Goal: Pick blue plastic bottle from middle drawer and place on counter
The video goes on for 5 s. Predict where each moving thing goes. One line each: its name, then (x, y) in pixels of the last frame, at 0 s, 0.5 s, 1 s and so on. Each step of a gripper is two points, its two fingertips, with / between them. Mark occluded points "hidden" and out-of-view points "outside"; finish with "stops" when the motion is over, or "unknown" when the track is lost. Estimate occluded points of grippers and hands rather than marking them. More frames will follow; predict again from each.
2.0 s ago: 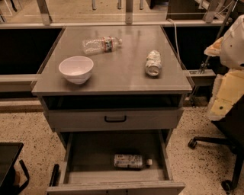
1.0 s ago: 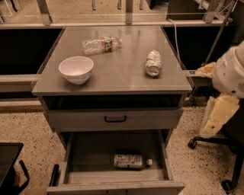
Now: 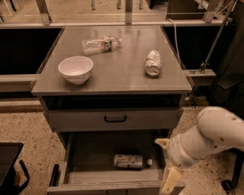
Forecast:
robot gripper with yellow fingers: (155, 141)/(163, 193) (140, 146)/(145, 193) (126, 150)/(127, 193) (131, 147)/(132, 191) (132, 136)/(133, 179) (131, 137)/(132, 181) (130, 141)/(130, 185) (130, 139)/(125, 181) (129, 137)/(123, 177) (129, 136)/(123, 174) (132, 138)/(123, 176)

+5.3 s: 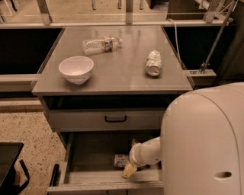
blue-labeled plastic bottle: (132, 161) (132, 161) (132, 161) (132, 161) (132, 161) (132, 161) (132, 158) (132, 146) (132, 134) (136, 129) (142, 112)
robot gripper with yellow fingers: (133, 139)/(124, 177) (133, 140)/(124, 177) (132, 143)/(123, 175) (130, 146)/(123, 172) (129, 149)/(122, 168) (129, 150)/(122, 167) (128, 147)/(122, 164) (126, 134)/(122, 153) (124, 120)/(120, 142) (128, 116)/(124, 137) (133, 99)/(128, 122)

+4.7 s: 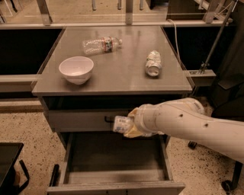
blue-labeled plastic bottle: (137, 127) (141, 107) (139, 90) (134, 83) (123, 71) (116, 61) (120, 62) (120, 61) (119, 58) (116, 57) (108, 57)
robot gripper with yellow fingers: (129, 114)/(125, 136) (132, 93)/(128, 117) (131, 75)/(125, 101) (124, 69)/(120, 94) (113, 56)/(111, 82) (106, 46)/(105, 73) (111, 47)/(112, 73) (110, 47)/(110, 72) (110, 46)/(110, 70) (110, 42)/(110, 71) (111, 32)/(114, 78)

